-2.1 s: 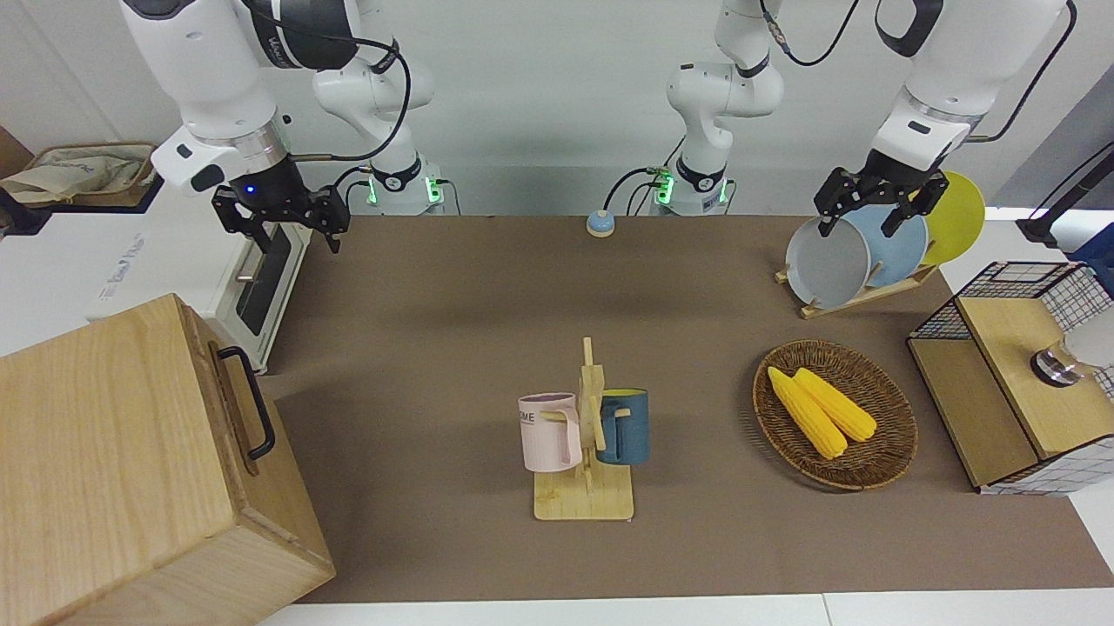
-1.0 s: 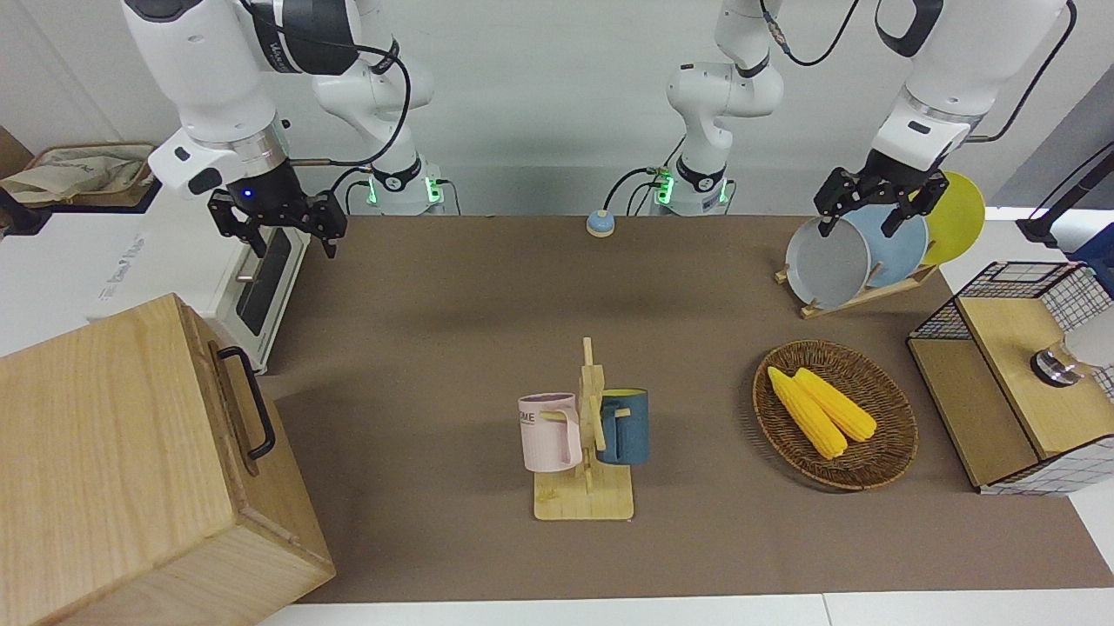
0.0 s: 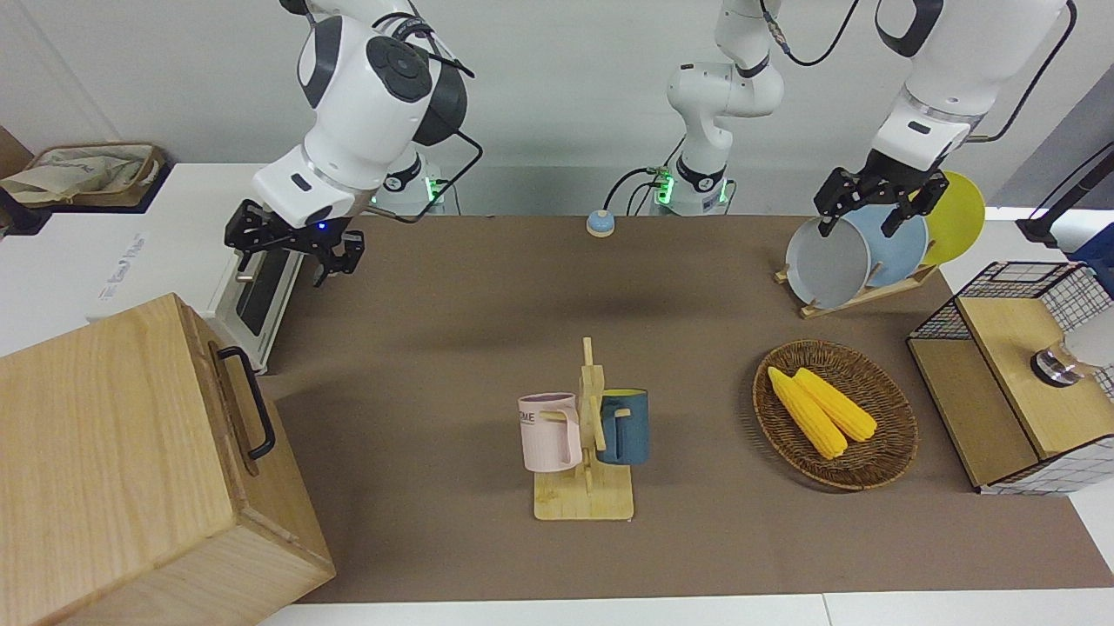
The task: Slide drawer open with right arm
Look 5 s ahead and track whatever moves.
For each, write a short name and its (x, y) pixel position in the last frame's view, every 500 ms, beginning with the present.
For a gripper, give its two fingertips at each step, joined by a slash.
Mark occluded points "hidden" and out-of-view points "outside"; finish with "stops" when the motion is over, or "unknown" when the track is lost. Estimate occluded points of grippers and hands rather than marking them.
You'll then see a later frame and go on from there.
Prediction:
wooden drawer with black handle: (143, 461) (143, 461) (143, 461) (143, 461) (143, 461) (143, 461) (143, 461) (143, 461) (169, 448) (209, 430) (249, 411)
left gripper: (242, 273)/(317, 287) (239, 302)/(304, 320) (237, 317)/(292, 341) (233, 339)/(273, 370) (223, 367)/(268, 396) (233, 380)/(274, 409) (239, 393)/(272, 421) (239, 405)/(255, 421) (266, 396)/(274, 406) (307, 377)/(315, 387) (348, 357)/(355, 368)

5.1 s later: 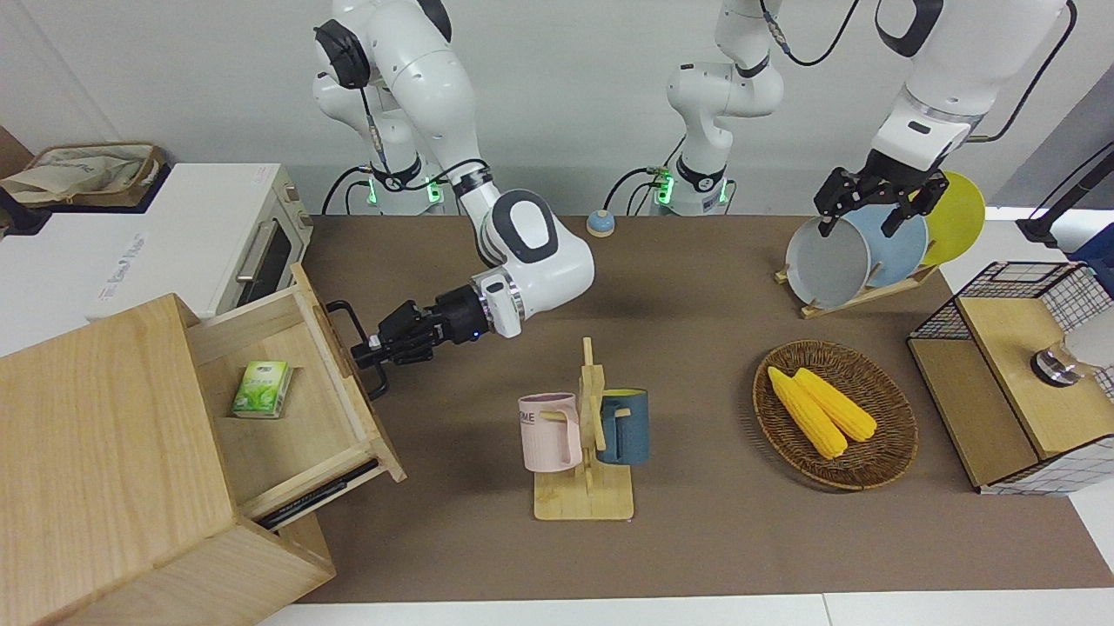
wooden drawer with black handle: (254, 409) (282, 396) (309, 384) (328, 376) stops
small green packet: (261, 388) (292, 373) (324, 359) (345, 350) stops
left gripper: (353, 355)/(360, 365) (383, 340)/(390, 351) (413, 325)/(420, 336) (435, 312)/(444, 328) (440, 304)/(456, 330) (446, 296)/(468, 331) (443, 283)/(480, 317) (436, 268)/(492, 293) (383, 242)/(453, 259) (283, 232)/(358, 242) (238, 238)/(311, 243)

